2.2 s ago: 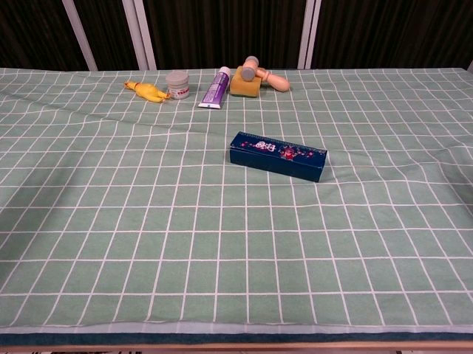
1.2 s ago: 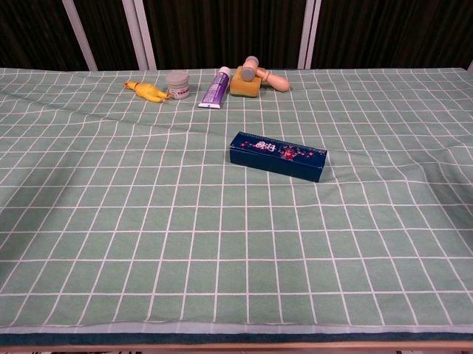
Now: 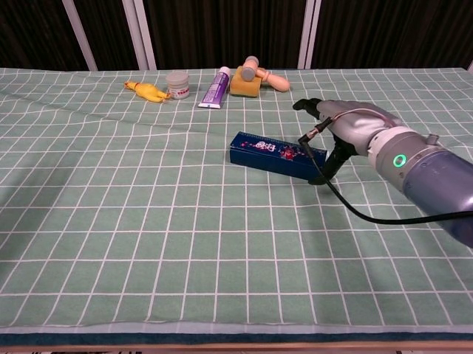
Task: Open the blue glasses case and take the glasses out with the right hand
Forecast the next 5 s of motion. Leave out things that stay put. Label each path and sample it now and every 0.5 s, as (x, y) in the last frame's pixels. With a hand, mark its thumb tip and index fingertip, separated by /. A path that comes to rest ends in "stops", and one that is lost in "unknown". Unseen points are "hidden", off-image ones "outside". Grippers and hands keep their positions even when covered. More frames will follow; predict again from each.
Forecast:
right robot hand: (310, 181)/(293, 107) (298, 174)/(289, 103) (298, 168)/(292, 99) (288, 170)/(280, 110) (277, 171)/(268, 125) (268, 166)/(256, 128) (270, 170)/(256, 133) (270, 168)/(256, 133) (273, 169)/(259, 135) (277, 166)/(263, 136) (287, 145)/(272, 117)

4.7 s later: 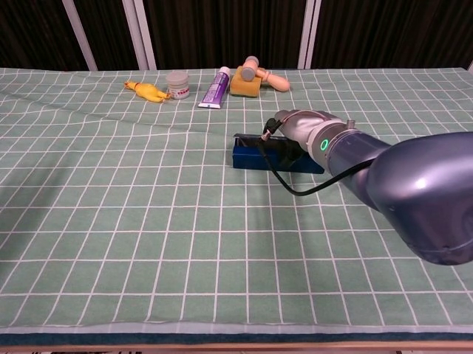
blue glasses case: (279, 153) (279, 146) (279, 147) (279, 148) (279, 149) (253, 174) (239, 198) (299, 211) (322, 211) stops
wire-framed glasses: hidden hidden hidden hidden hidden hidden (260, 209) (328, 212) (350, 208) stops
right robot hand: (281, 163)/(265, 134) (293, 129)/(278, 101) (274, 129)/(256, 84) (297, 162)/(278, 120) (279, 184)/(265, 148) (263, 210)/(248, 177) (275, 232)/(256, 202) (348, 223)/(326, 191) (369, 206)/(349, 173) (372, 193)/(349, 153) (377, 210)/(352, 138)

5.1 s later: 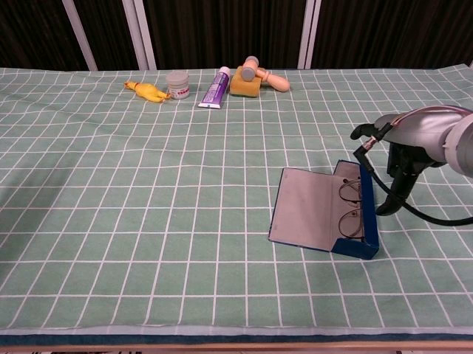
blue glasses case: (325, 211) (325, 211) (333, 214) (357, 220) (384, 221) (397, 212) stops
wire-framed glasses: (353, 208) (353, 208) (359, 209) (376, 208) (390, 199) (390, 188) (390, 188) (390, 188) (391, 187) (391, 186) (388, 184)
right robot hand: (378, 212)/(353, 136) (355, 223)/(335, 148) (362, 233)/(344, 157) (400, 229)/(382, 154) (426, 209)/(413, 137) (421, 182)/(415, 117) (400, 165)/(398, 136) (407, 178)/(406, 156) (409, 179)/(410, 165) (412, 180)/(413, 169) (408, 177)/(409, 167)

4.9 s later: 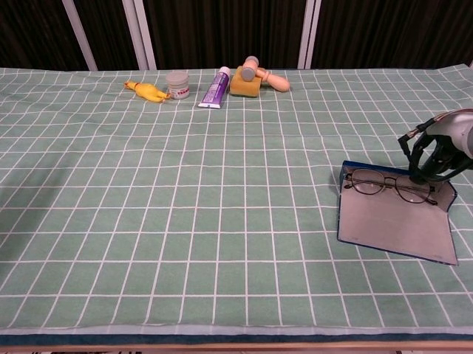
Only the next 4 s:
blue glasses case: (398, 211) (387, 205) (353, 197) (323, 179) (315, 171) (314, 169) (307, 160) (289, 138) (282, 142)
wire-framed glasses: (390, 185) (379, 180) (344, 172) (317, 153) (315, 152) (324, 178) (340, 219) stops
right robot hand: (411, 179)/(412, 169) (399, 171)/(398, 161) (364, 163)/(362, 153) (339, 149)/(337, 136) (332, 141)/(330, 126) (329, 138)/(328, 121) (322, 128)/(320, 112) (303, 109)/(305, 82) (293, 119)/(305, 54)

